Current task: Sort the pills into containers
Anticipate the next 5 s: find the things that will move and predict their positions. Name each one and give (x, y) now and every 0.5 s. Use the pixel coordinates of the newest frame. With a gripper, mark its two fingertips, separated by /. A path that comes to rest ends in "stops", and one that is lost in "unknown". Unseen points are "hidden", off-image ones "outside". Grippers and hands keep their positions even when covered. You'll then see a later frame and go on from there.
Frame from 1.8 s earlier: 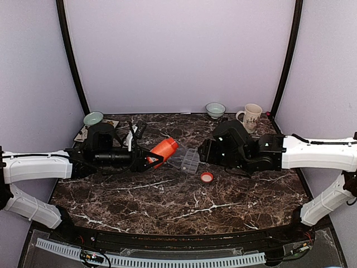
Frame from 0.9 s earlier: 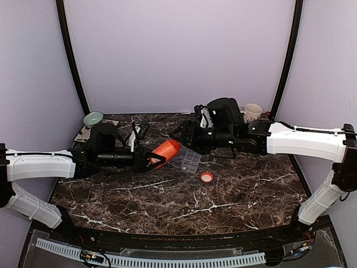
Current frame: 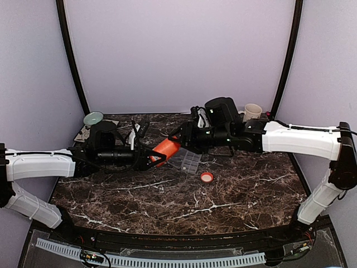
orange pill bottle: (165, 151) (165, 149) (166, 147) (167, 146) (167, 147) (170, 150) (175, 153) (185, 153) (200, 149) (214, 149) (219, 150)
robot's left gripper: (160, 153)/(165, 158) (160, 152)/(165, 156) (161, 151)/(166, 155) (162, 149)/(167, 153) (162, 149)/(168, 153) (163, 150)/(169, 156) (162, 148)/(169, 153) (163, 145)/(169, 150) (163, 145)/(170, 150) (162, 146)/(169, 150) (157, 143)/(165, 147)
robot's right gripper: (169, 138)/(178, 143) (170, 135)/(177, 140) (172, 134)/(178, 139) (172, 132)/(179, 136) (172, 132)/(179, 136) (173, 134)/(180, 137) (177, 138)/(185, 140) (184, 140)/(192, 141) (200, 133)/(209, 134) (217, 135)/(226, 135) (219, 140)/(227, 139)

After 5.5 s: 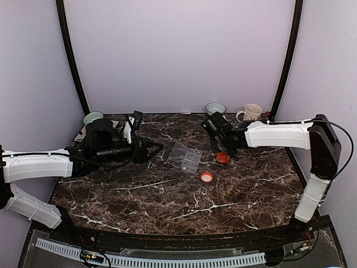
robot's left gripper: (154, 143)/(163, 147) (155, 142)/(163, 147) (155, 140)/(164, 145) (155, 140)/(164, 144) (154, 138)/(163, 143) (154, 138)/(162, 142) (152, 145)/(161, 149) (149, 155)/(158, 157) (150, 159)/(158, 161) (151, 161)/(159, 164) (152, 162)/(160, 165)
robot's right gripper: (220, 141)/(228, 139) (221, 145)/(229, 144) (221, 145)/(229, 144) (221, 146)/(231, 145) (220, 147)/(232, 146) (219, 144)/(231, 143) (217, 142)/(229, 142) (210, 163)/(216, 163) (206, 173)/(211, 173) (208, 176)/(214, 177) (210, 178)/(214, 179)

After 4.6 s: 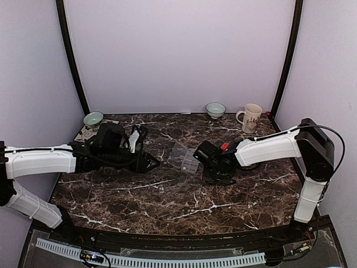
orange and grey bottle cap: (206, 178) (206, 178) (203, 173) (197, 166) (189, 163) (185, 146) (185, 149) hidden hidden hidden hidden
robot's left gripper: (151, 162)/(159, 164) (152, 162)/(161, 164) (153, 164)/(162, 166) (160, 160)/(168, 163) (172, 153)/(177, 155) (168, 145)/(175, 147) (168, 144)/(175, 146) (170, 143)/(177, 145) (173, 144)/(179, 145) (175, 142)/(177, 143) (177, 144)/(178, 145)
robot's right gripper: (210, 177)/(216, 178) (210, 178)/(213, 178) (211, 176)/(211, 176) (200, 166)/(201, 166) (191, 164)/(191, 164) (190, 148)/(190, 148) (191, 144)/(191, 144) (190, 144)/(190, 144) (187, 142)/(188, 142) (186, 141)/(187, 141) (182, 142)/(188, 140)

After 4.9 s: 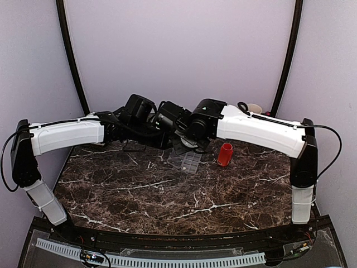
orange and grey bottle cap: hidden hidden (184, 145) (189, 140) (196, 141) (197, 138) (196, 135) (197, 137) (197, 137) (197, 136) (196, 134)
robot's left gripper: (176, 143)/(178, 144) (179, 143)/(180, 143) (181, 146)/(182, 146) (186, 140)/(186, 140) (194, 142)/(195, 142) (197, 140)/(197, 140) (197, 137)/(197, 137) (198, 138)/(198, 138) (198, 138)/(198, 138) (198, 137)/(198, 136) (197, 135)/(197, 132)
robot's right gripper: (186, 142)/(188, 141) (181, 142)/(190, 139) (180, 138)/(196, 135) (195, 138)/(213, 139) (203, 131)/(215, 138) (200, 130)/(208, 140) (195, 132)/(202, 141) (192, 131)/(197, 139) (193, 131)/(197, 138) (193, 130)/(197, 137) (192, 128)/(198, 134)

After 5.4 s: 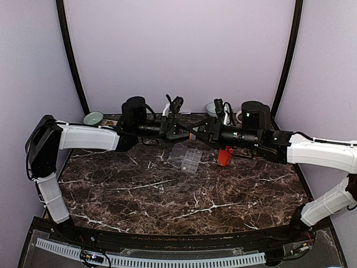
orange and grey bottle cap: (194, 134) (193, 135) (197, 130) (197, 123) (195, 124) (192, 128) stops
robot's left gripper: (194, 134)/(194, 132) (193, 135)/(192, 132) (184, 131)/(183, 127) (183, 134)/(184, 131) (179, 128)/(182, 130) (183, 132)/(186, 135) (186, 129)/(189, 133) (190, 133)/(191, 135) (191, 136)/(192, 137) (193, 130)/(193, 131) (192, 129)/(193, 129)
robot's right gripper: (190, 128)/(196, 134) (189, 128)/(195, 134) (194, 123)/(200, 129) (194, 121)/(201, 127) (191, 117)/(200, 124) (189, 120)/(197, 128) (185, 123)/(194, 132) (184, 126)/(192, 134) (185, 127)/(193, 136) (186, 122)/(194, 133) (187, 122)/(195, 133)

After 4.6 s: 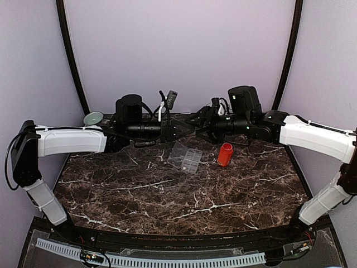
orange and grey bottle cap: (192, 130) (191, 129) (189, 122) (188, 119) (190, 121) (193, 121) (196, 122) (196, 122) (198, 121) (199, 119) (202, 118)
robot's left gripper: (193, 130)/(194, 130) (191, 127)/(192, 127) (192, 122)/(192, 122) (189, 118)/(190, 118) (190, 120)/(191, 120) (195, 120)/(195, 120) (197, 123)/(196, 123) (196, 121)/(196, 121) (196, 122)/(195, 121) (194, 125)/(193, 123) (189, 129)/(189, 128)
robot's right gripper: (186, 122)/(195, 133) (188, 121)/(197, 133) (191, 110)/(198, 126) (190, 110)/(196, 127) (192, 110)/(197, 129) (192, 110)/(197, 129) (192, 111)/(197, 128) (192, 113)/(197, 125) (192, 113)/(197, 125) (195, 111)/(202, 122) (207, 116)/(217, 123)

